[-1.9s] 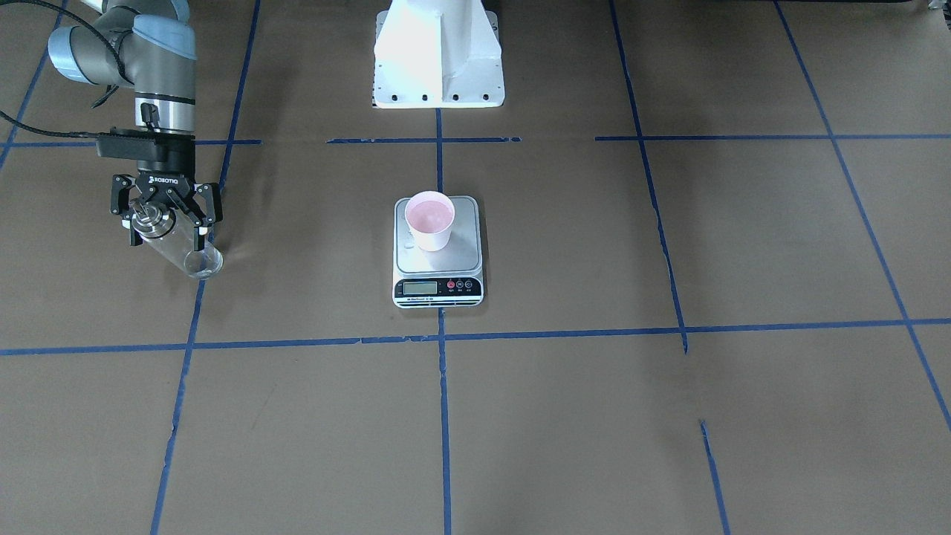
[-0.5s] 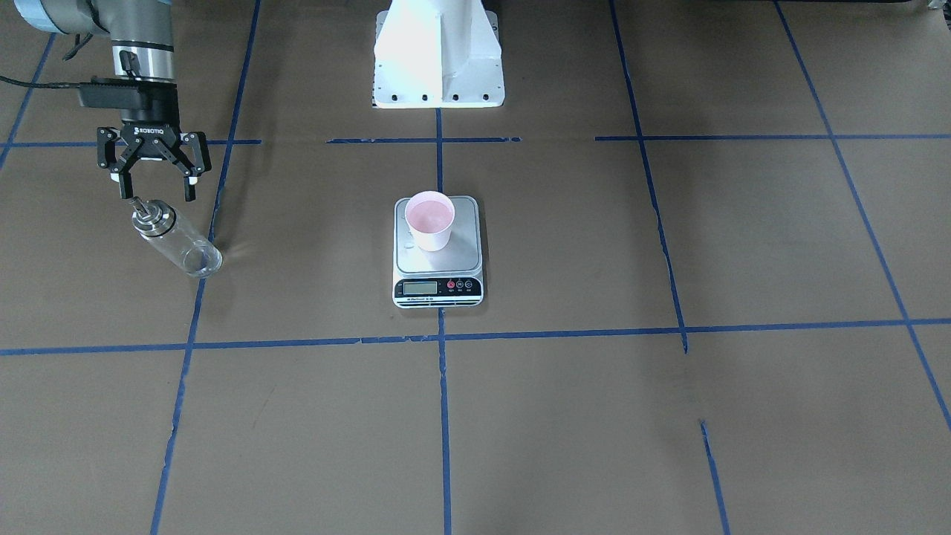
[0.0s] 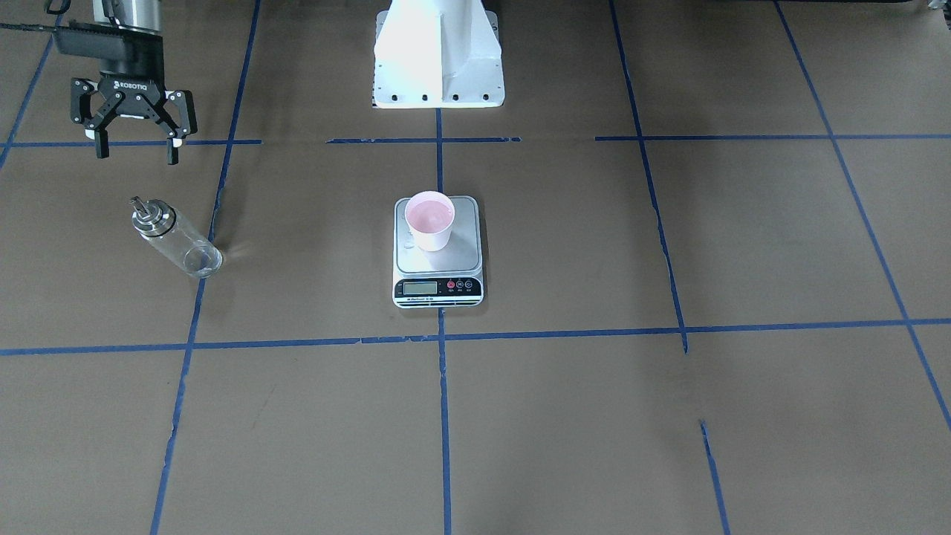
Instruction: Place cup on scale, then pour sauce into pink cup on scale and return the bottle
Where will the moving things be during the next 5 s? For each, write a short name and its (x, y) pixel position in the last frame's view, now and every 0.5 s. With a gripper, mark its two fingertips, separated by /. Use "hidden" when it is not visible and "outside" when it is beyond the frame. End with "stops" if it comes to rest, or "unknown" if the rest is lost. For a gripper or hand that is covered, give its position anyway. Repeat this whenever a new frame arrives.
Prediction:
robot's right gripper: (170, 160)/(104, 153) (162, 130)/(88, 117) (147, 130)/(60, 114) (60, 169)/outside outside outside outside outside outside stops

